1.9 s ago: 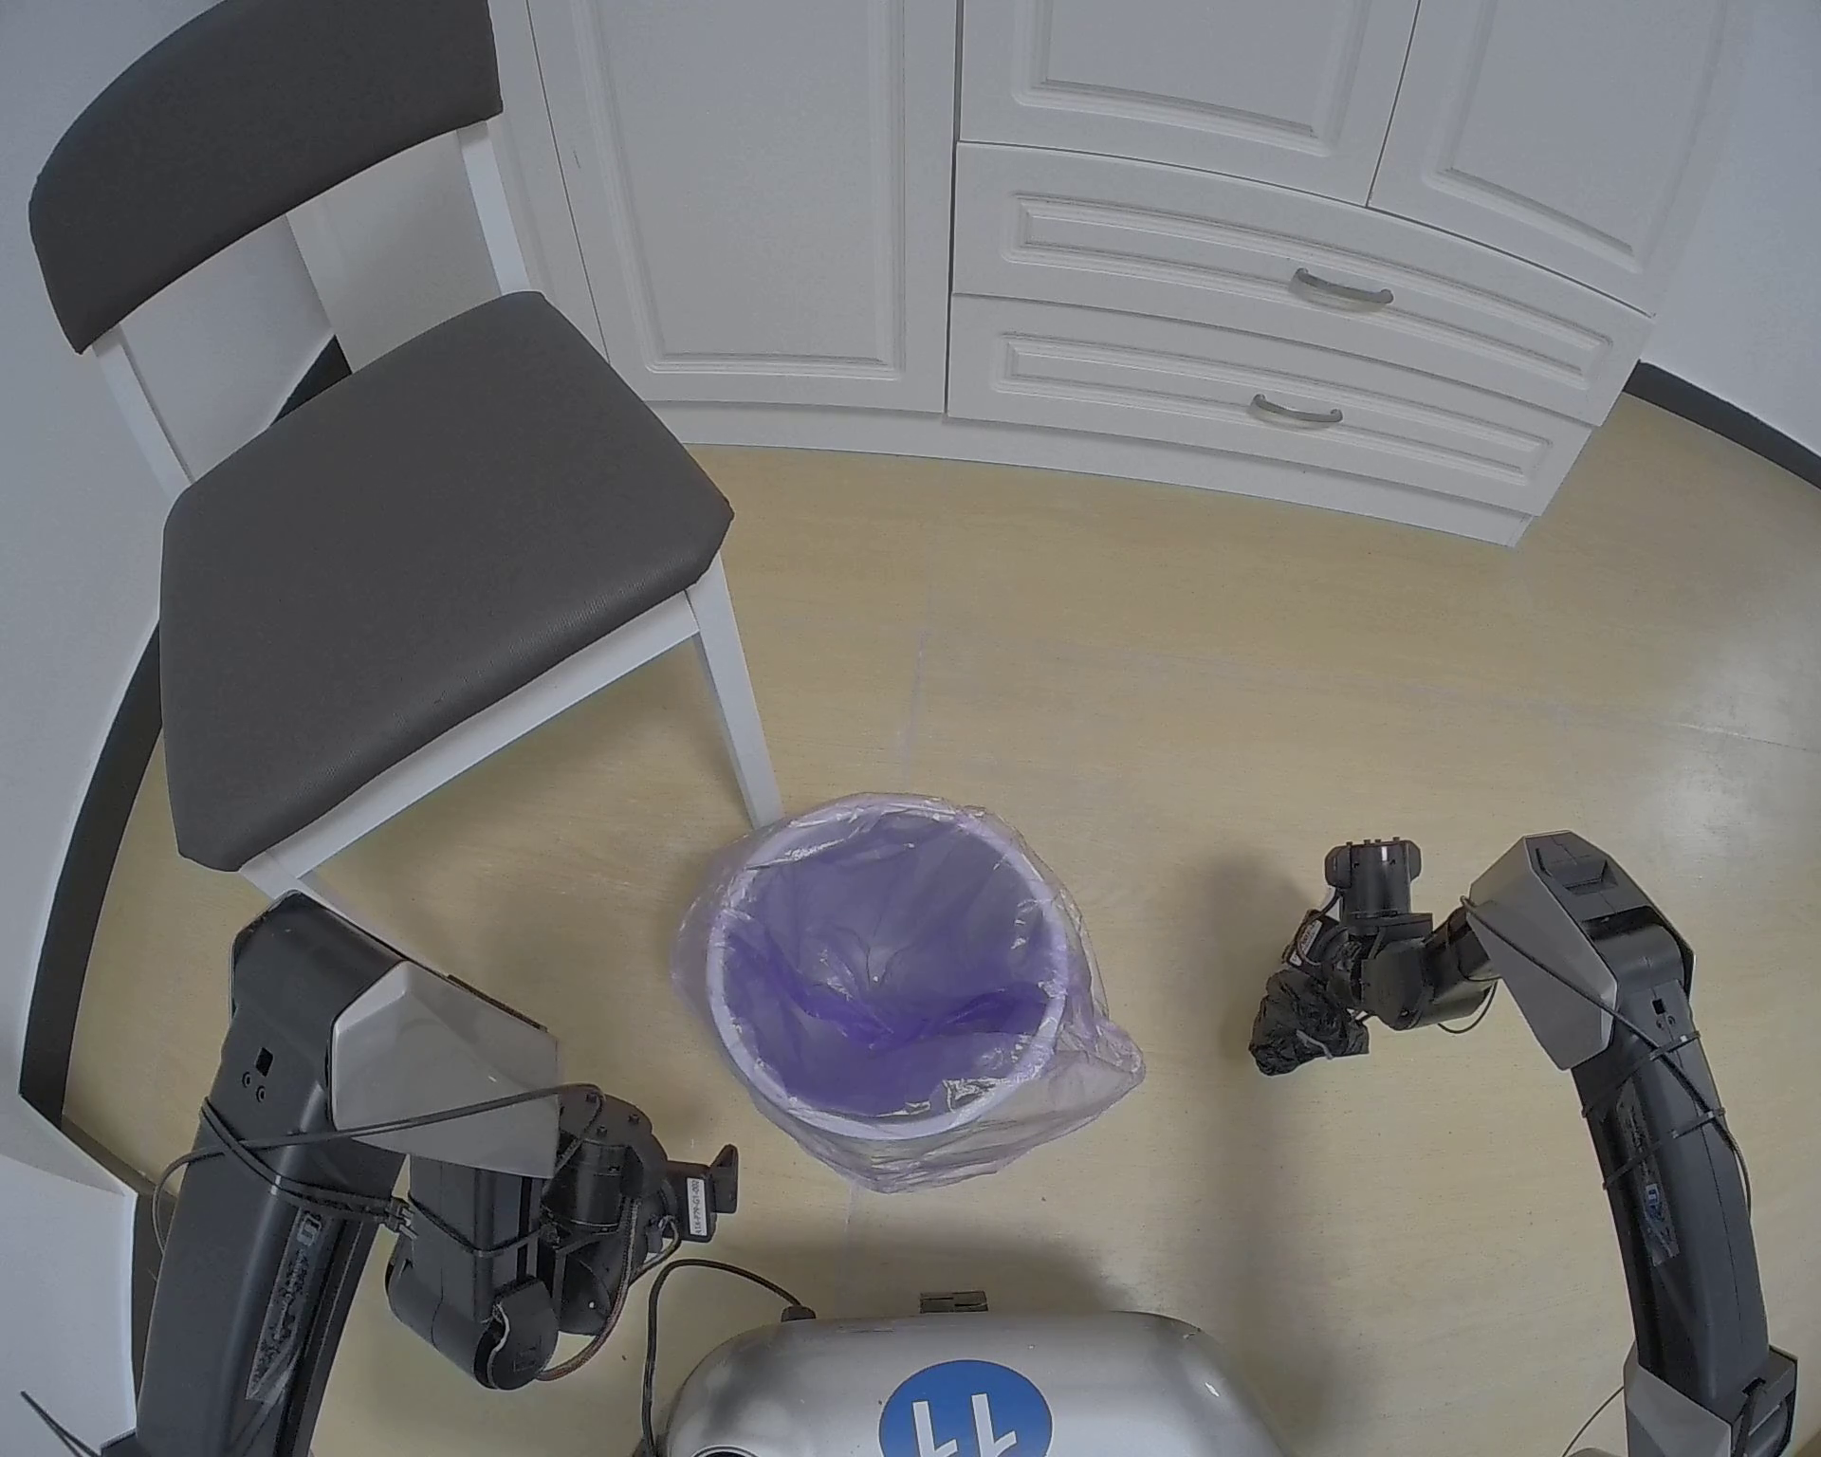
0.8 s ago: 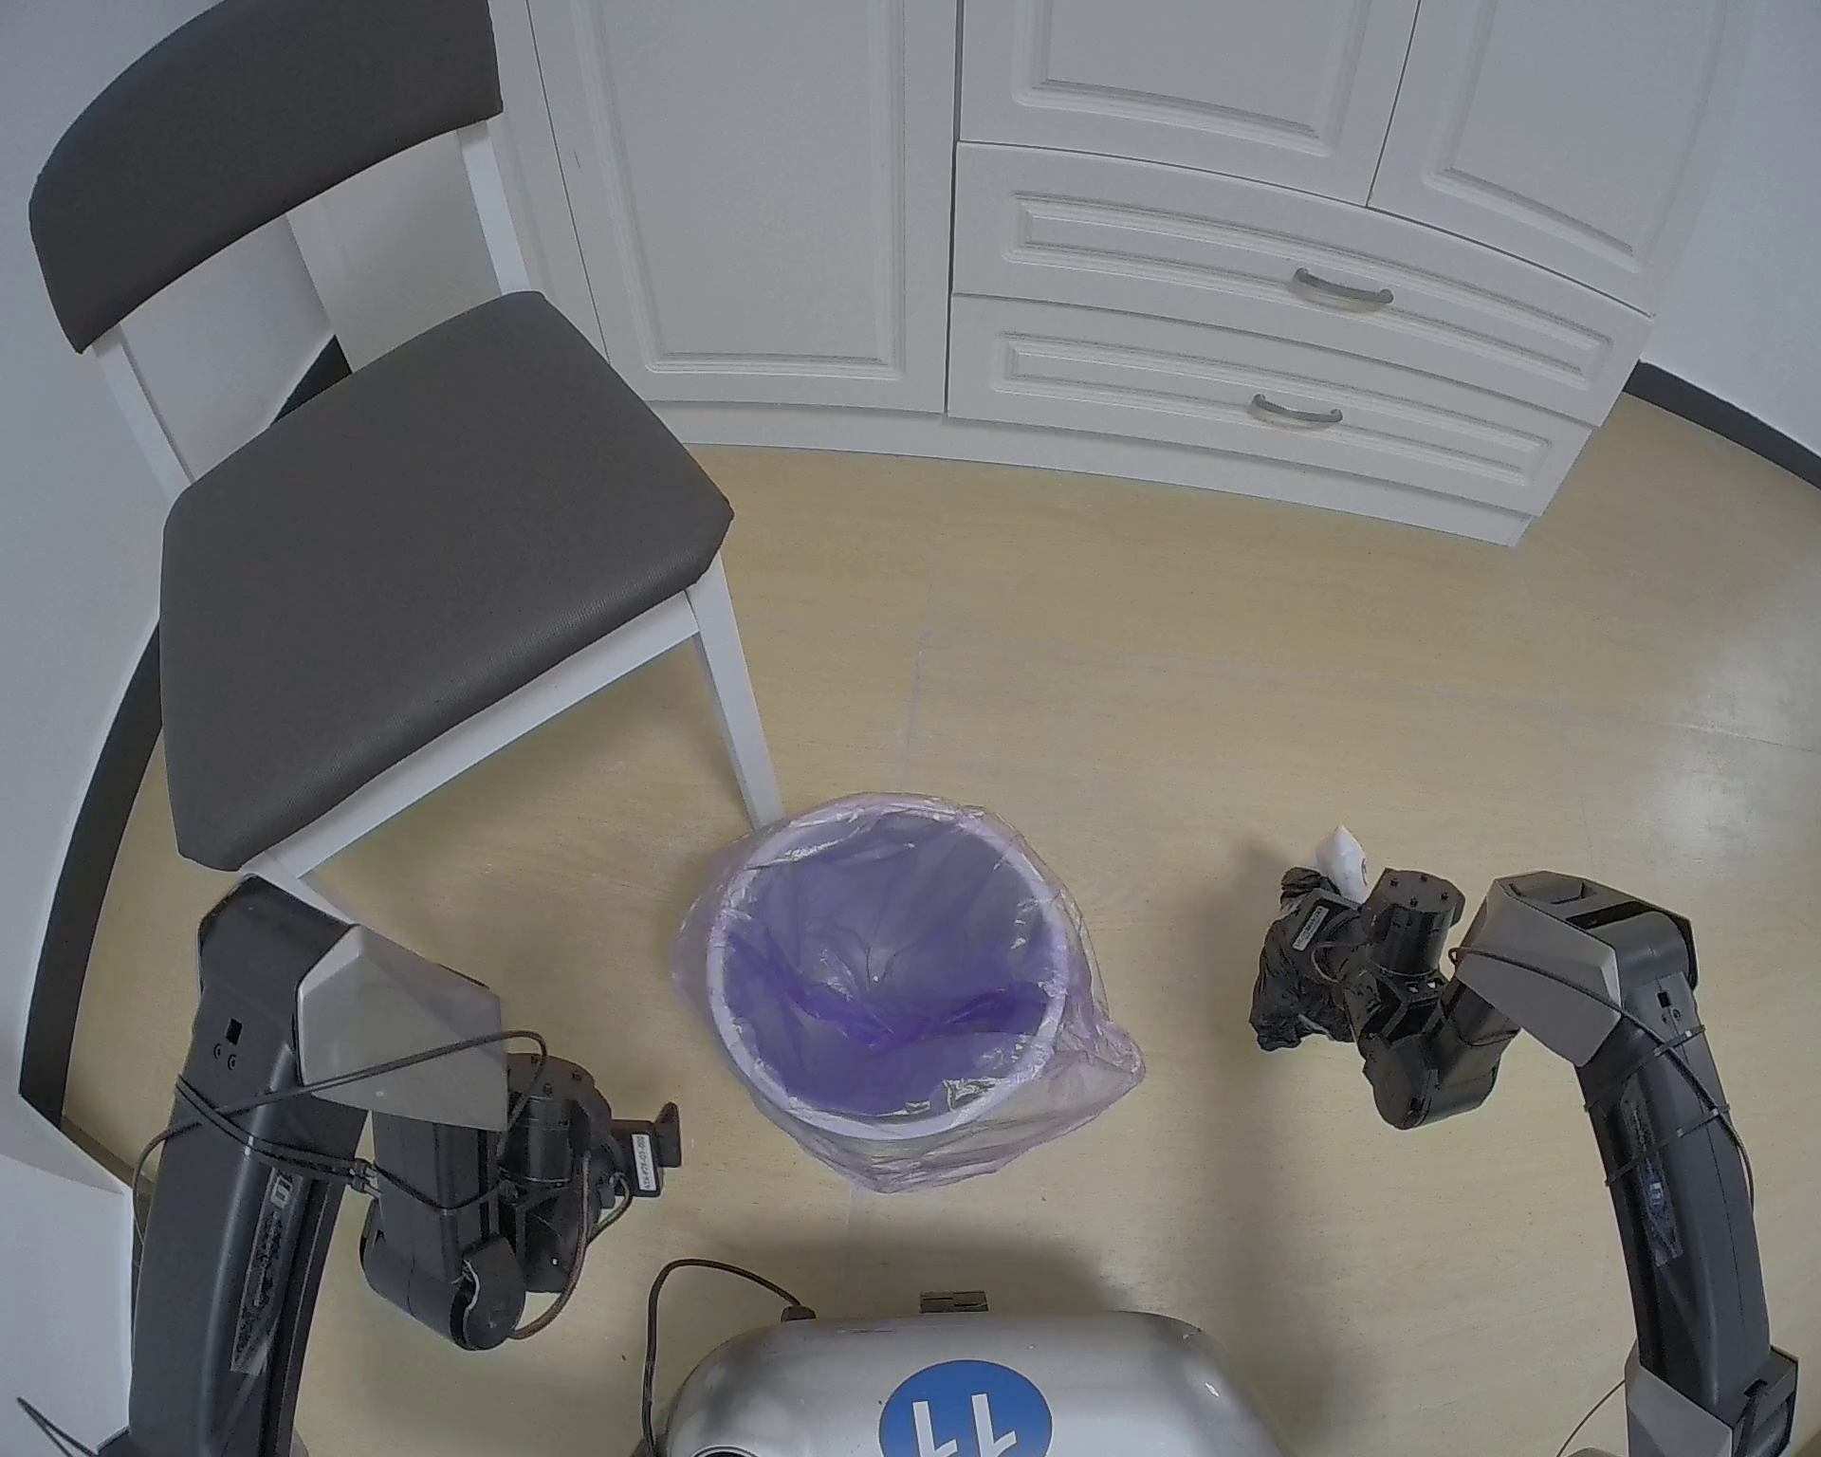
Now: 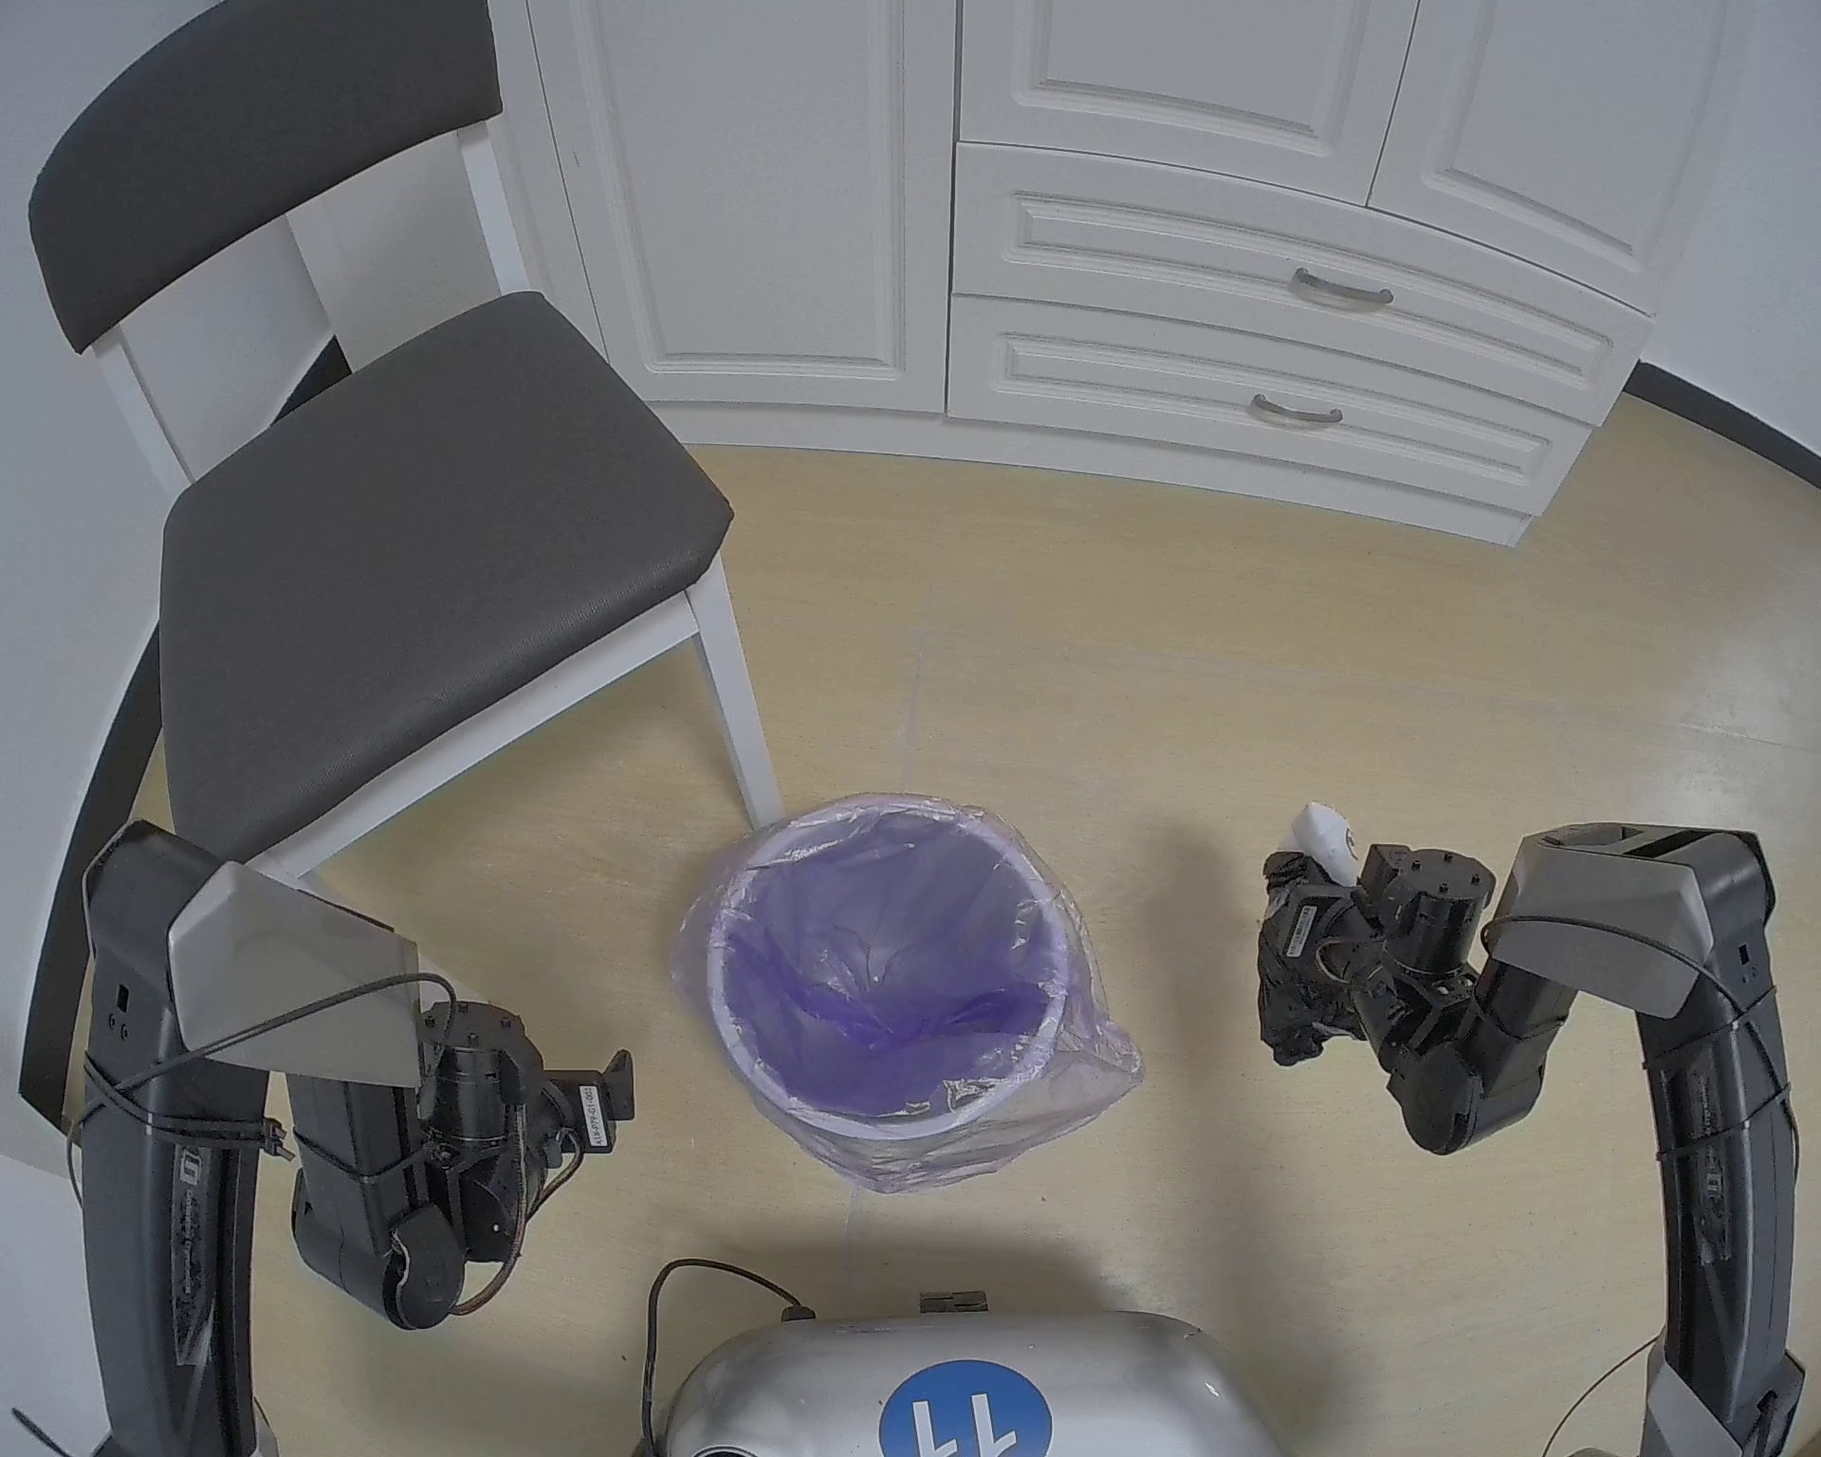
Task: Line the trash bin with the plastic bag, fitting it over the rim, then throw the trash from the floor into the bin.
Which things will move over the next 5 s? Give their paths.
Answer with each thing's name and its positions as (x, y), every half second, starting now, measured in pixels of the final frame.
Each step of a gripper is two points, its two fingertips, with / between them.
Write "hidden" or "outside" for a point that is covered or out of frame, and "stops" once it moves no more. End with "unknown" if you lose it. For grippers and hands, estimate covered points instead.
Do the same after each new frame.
black and white wrapper: (1309, 933) (1258, 956) (1152, 990) (916, 973) (851, 896) (893, 820) (913, 868) (925, 864) (936, 860) (938, 868) (903, 925)
robot's left gripper: (491, 1060)/(618, 1060) (482, 1046)/(619, 1060) (488, 1026)/(636, 1051) (477, 999)/(632, 1034) (496, 1023)/(654, 1067) (500, 1026)/(658, 1071) (501, 1033)/(659, 1079) stops
robot's right gripper: (1316, 866)/(1327, 867) (1257, 870)/(1270, 867) (1150, 899)/(1164, 896) (931, 889)/(946, 889) (861, 818)/(876, 820) (906, 755)/(920, 758) (921, 821)/(934, 823) (887, 847)/(901, 848) (898, 875)/(912, 876) (937, 814)/(950, 815) (886, 918)/(899, 918)

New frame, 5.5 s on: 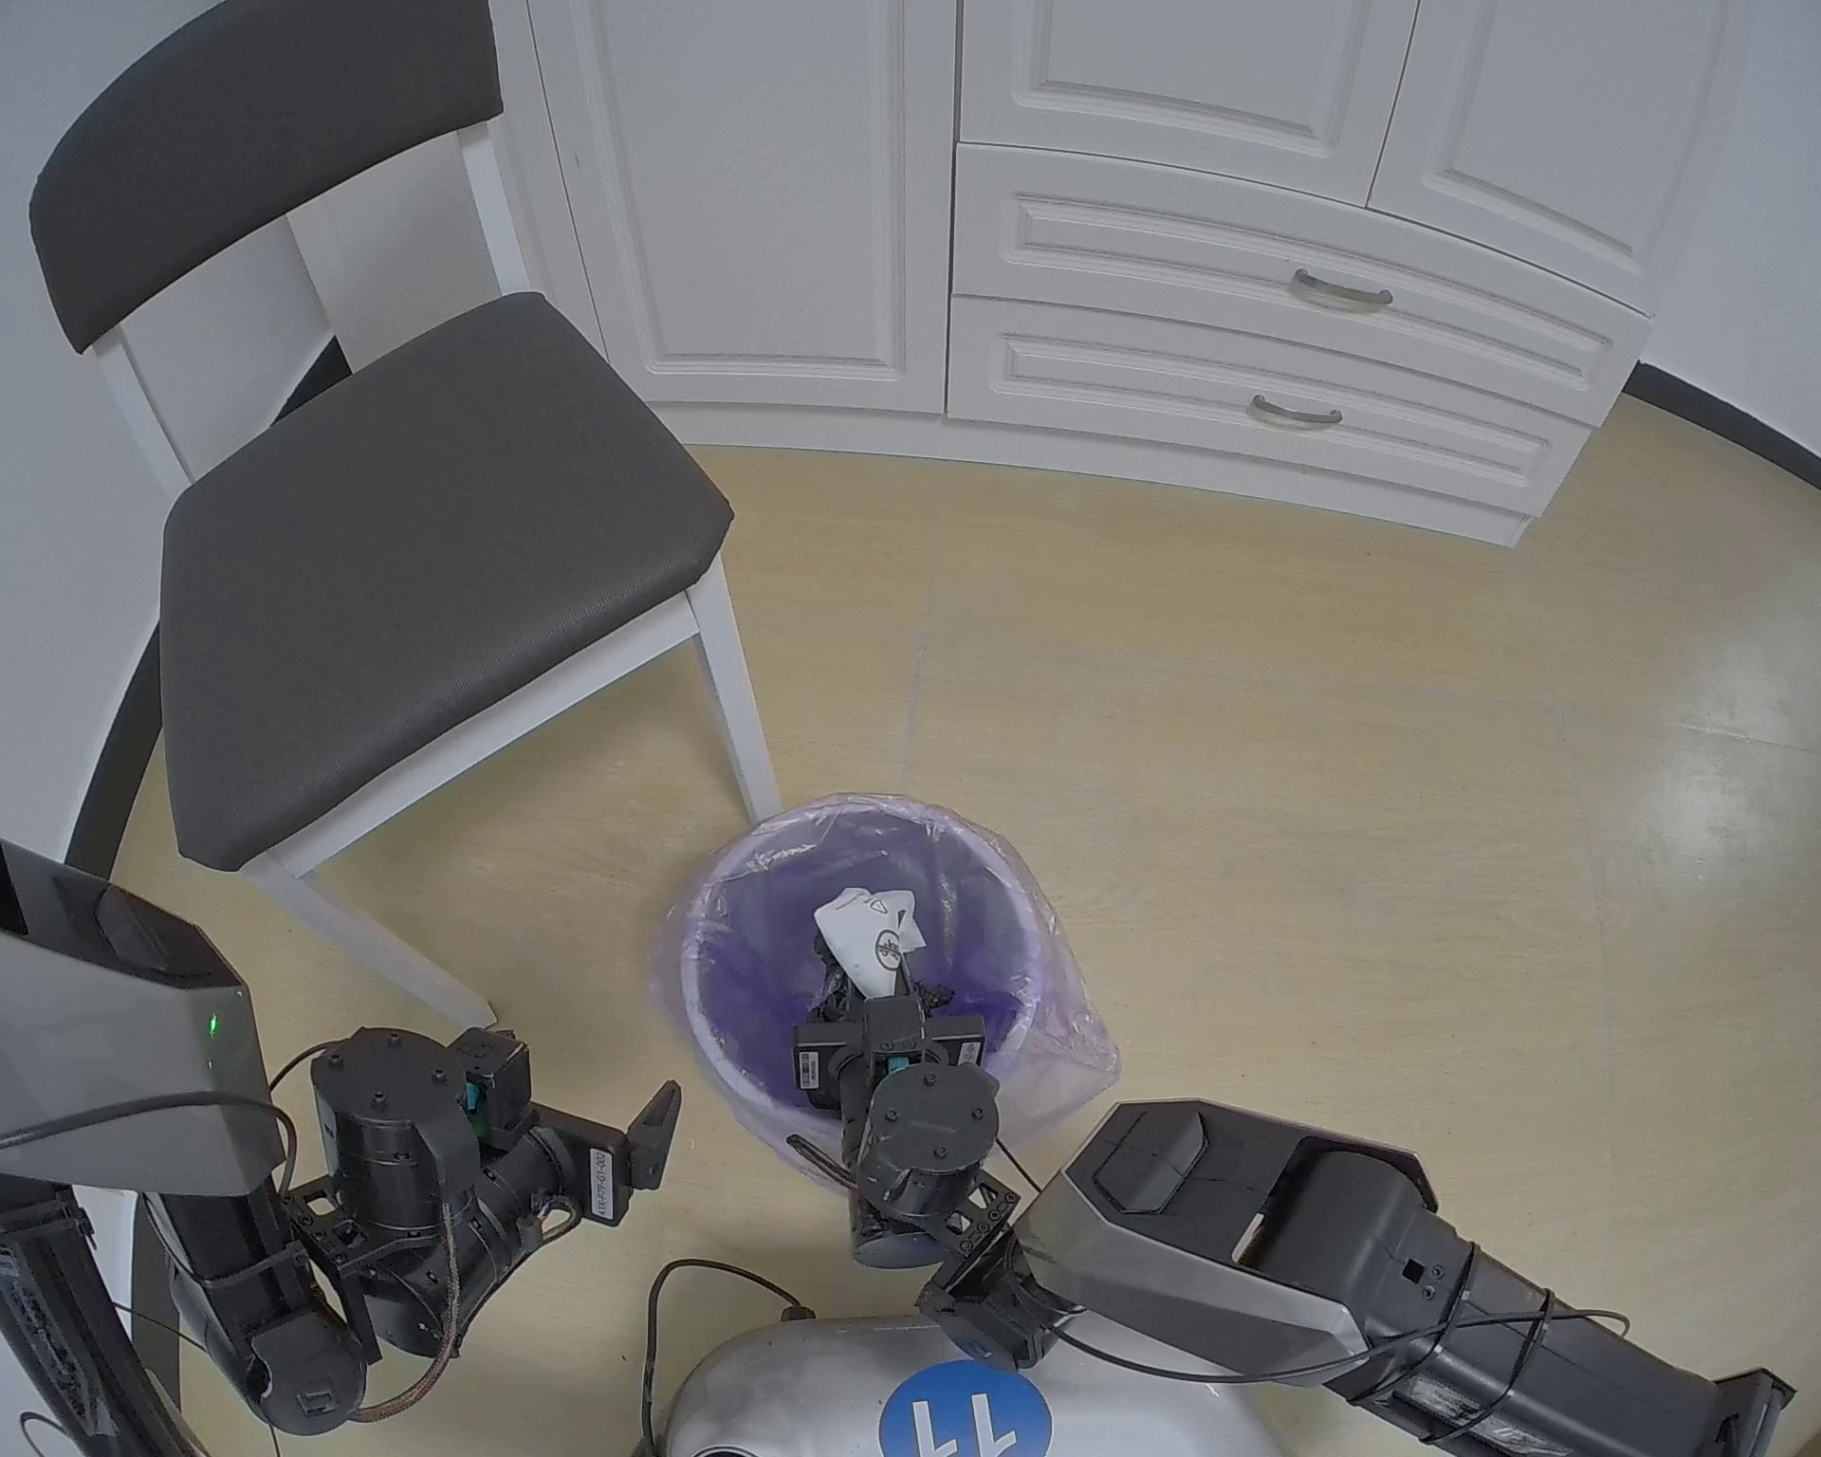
black and white wrapper: (868, 982) (901, 929) (933, 877) (865, 922) (851, 911) (871, 917) (871, 943) (860, 980) stops
robot's left gripper: (509, 1045)/(665, 1092) (510, 1046)/(666, 1094) (510, 1049)/(666, 1096) (511, 1052)/(667, 1100) (511, 1052)/(667, 1100) (513, 1053)/(667, 1101) (513, 1055)/(668, 1103) (514, 1056)/(669, 1104) (514, 1053)/(668, 1101) (496, 1041)/(651, 1083) (366, 942)/(542, 966)
robot's right gripper: (870, 946)/(883, 945) (898, 874)/(911, 875) (940, 830)/(953, 831) (867, 884)/(881, 886) (860, 872)/(874, 874) (883, 877)/(897, 879) (877, 883)/(911, 886) (818, 879)/(962, 891) (840, 835)/(990, 848) (1069, 854)/(1212, 846) (1403, 830)/(1535, 840)

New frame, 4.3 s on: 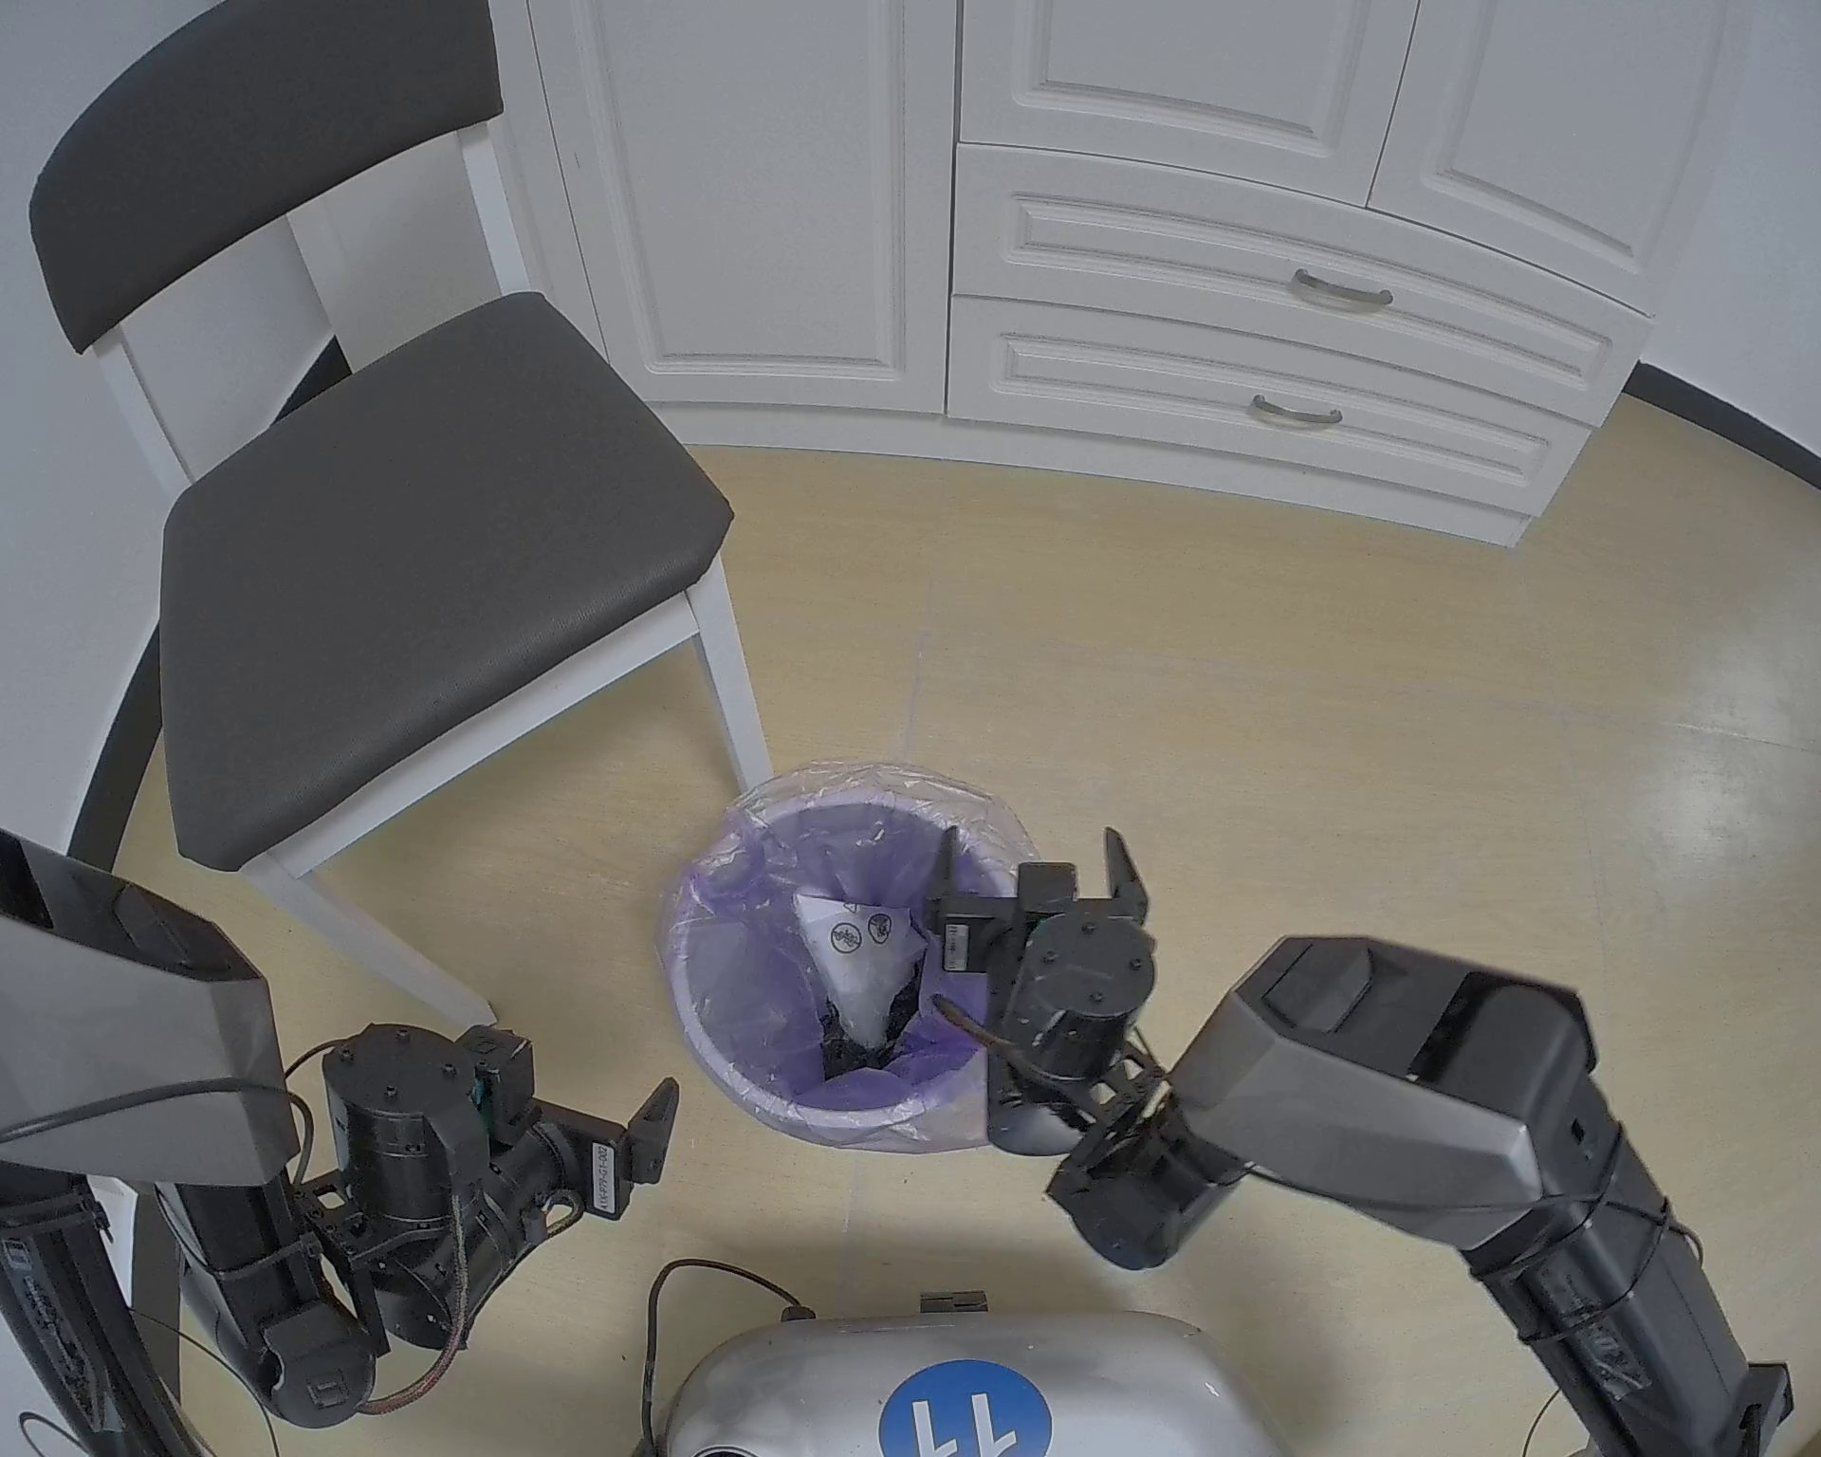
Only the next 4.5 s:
robot's left gripper: (508, 1044)/(663, 1089) (443, 1008)/(609, 1039) (153, 855)/(308, 854) outside outside outside (40, 1212)/(161, 1251) (76, 1219)/(205, 1284) stops
robot's right gripper: (962, 836)/(1110, 838) (1273, 880)/(1409, 872) (1592, 707)/(1714, 744) outside outside outside outside (1770, 1170)/outside (1726, 1208)/outside (1664, 1282)/(1773, 1172)

